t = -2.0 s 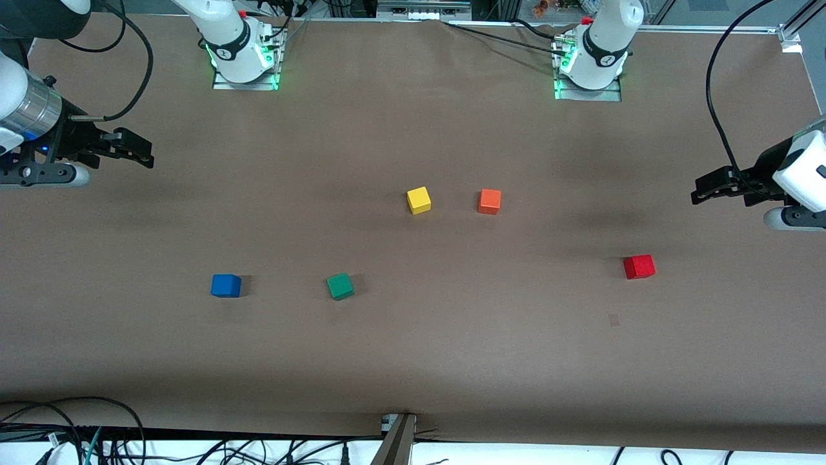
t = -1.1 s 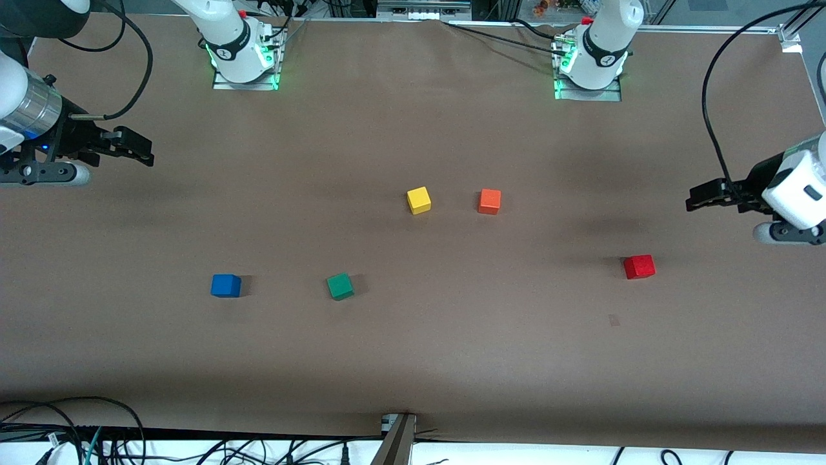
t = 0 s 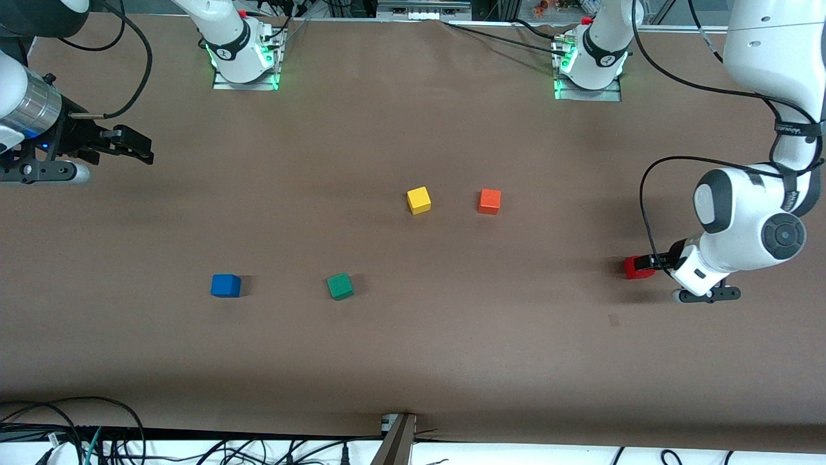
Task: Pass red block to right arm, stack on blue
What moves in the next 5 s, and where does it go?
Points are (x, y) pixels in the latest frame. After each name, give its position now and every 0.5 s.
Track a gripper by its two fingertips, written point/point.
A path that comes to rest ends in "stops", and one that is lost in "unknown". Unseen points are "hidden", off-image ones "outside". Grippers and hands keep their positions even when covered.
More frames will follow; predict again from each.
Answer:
red block: (639, 266) (639, 266) (638, 267) (634, 273) (625, 284) (591, 284) (535, 273) (480, 263) (432, 252) (393, 241) (369, 237)
robot's left gripper: (636, 267)/(671, 265) (624, 265)/(657, 263) (624, 261)/(646, 260) (634, 266)/(654, 269) (626, 273)/(646, 286) (596, 269)/(609, 290) (539, 253)/(547, 280) (485, 241)/(491, 270) (430, 234)/(436, 264) (395, 225)/(401, 255) (370, 224)/(376, 254)
robot's right gripper: (99, 161)/(148, 160) (99, 160)/(148, 160) (99, 160)/(148, 160) (99, 160)/(148, 160) (99, 160)/(148, 160) (99, 160)/(148, 160) (109, 168)/(157, 167) (131, 189)/(174, 181) (195, 186)/(224, 175) (233, 195)/(237, 192) (254, 204)/(240, 209)

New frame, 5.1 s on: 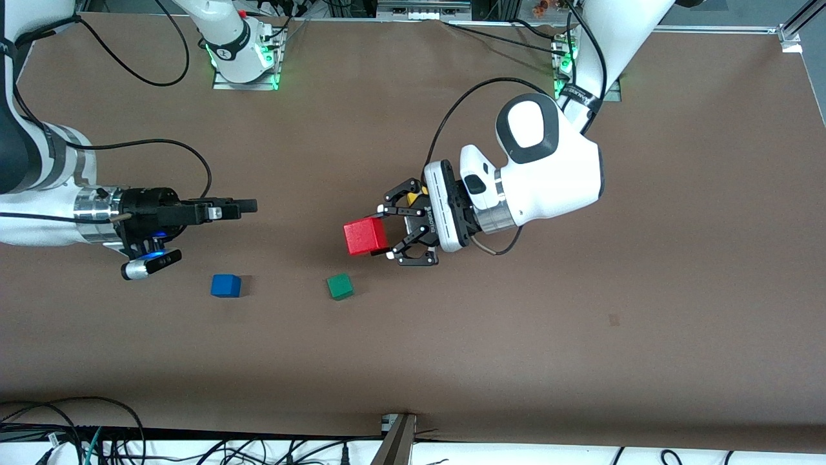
red block: (365, 236) (357, 233) (353, 235) (352, 239) (351, 242) (350, 243) (349, 244) (349, 245) (348, 245) (341, 243) (338, 246)
robot's left gripper: (366, 221)/(372, 252) (358, 217)/(364, 247) (353, 220)/(360, 250) (353, 223)/(360, 253) (351, 227)/(358, 257) (351, 228)/(357, 258) (348, 227)/(355, 257) (350, 231)/(357, 261) (348, 230)/(355, 259) (341, 230)/(348, 260) (340, 229)/(348, 261)
robot's right gripper: (258, 206)/(243, 212) (286, 229)/(271, 240) (321, 249)/(306, 259) (340, 254)/(328, 262) (356, 255)/(348, 263) (351, 251)/(340, 258) (343, 245)/(325, 250) (345, 254)/(326, 257) (350, 254)/(333, 256) (351, 256)/(340, 258) (351, 257)/(340, 258)

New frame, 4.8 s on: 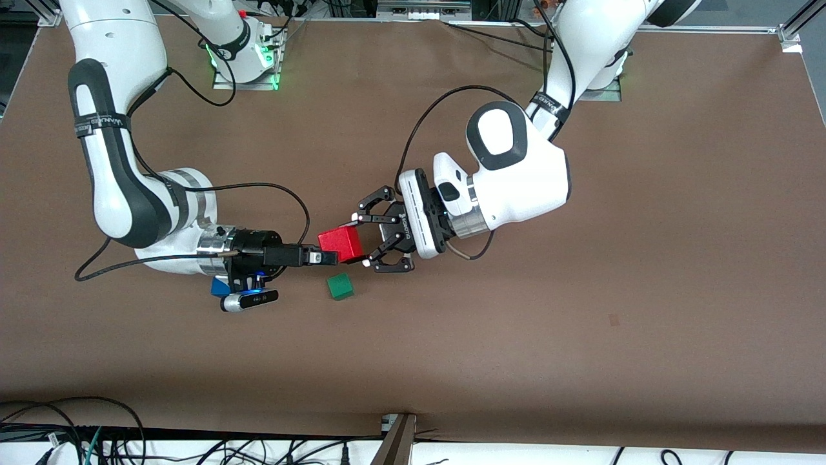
red block: (341, 244) (335, 248) (297, 252) (252, 254) (207, 257) (189, 262) (195, 269) (199, 275) (200, 283) (202, 285) (210, 285)
robot's left gripper: (340, 230)/(348, 260) (341, 219)/(354, 267) (347, 224)/(361, 273) (376, 245)/(392, 292) (443, 269)/(463, 313) (568, 299)/(599, 336) (670, 301)/(713, 333) (717, 258)/(772, 282) (688, 208)/(740, 215) (700, 192)/(750, 194) (692, 193)/(741, 196)
robot's right gripper: (351, 257)/(340, 258) (348, 259)/(336, 260) (308, 265)/(299, 264) (265, 269)/(265, 264) (208, 270)/(220, 264) (159, 284)/(179, 278) (173, 281)/(194, 277) (190, 286)/(211, 282) (191, 294)/(213, 291) (195, 296)/(216, 293) (202, 295)/(223, 293)

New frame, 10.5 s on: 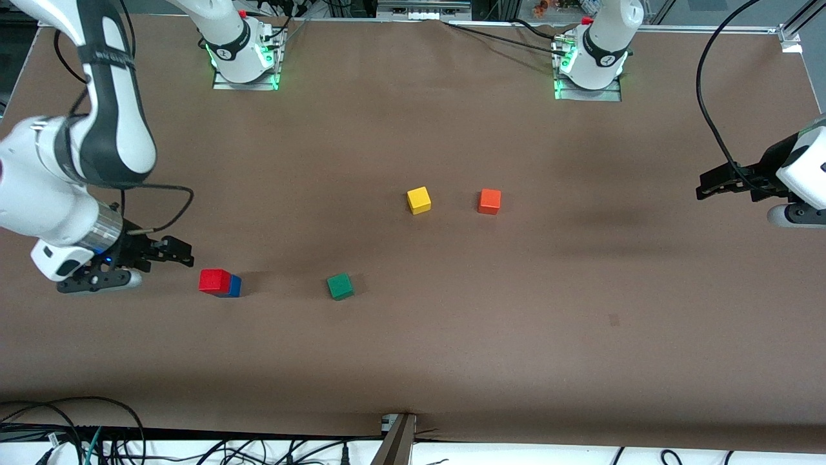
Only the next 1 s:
robot's right gripper: (150, 268)/(190, 264) (126, 220)/(168, 216) (100, 190)/(145, 187)

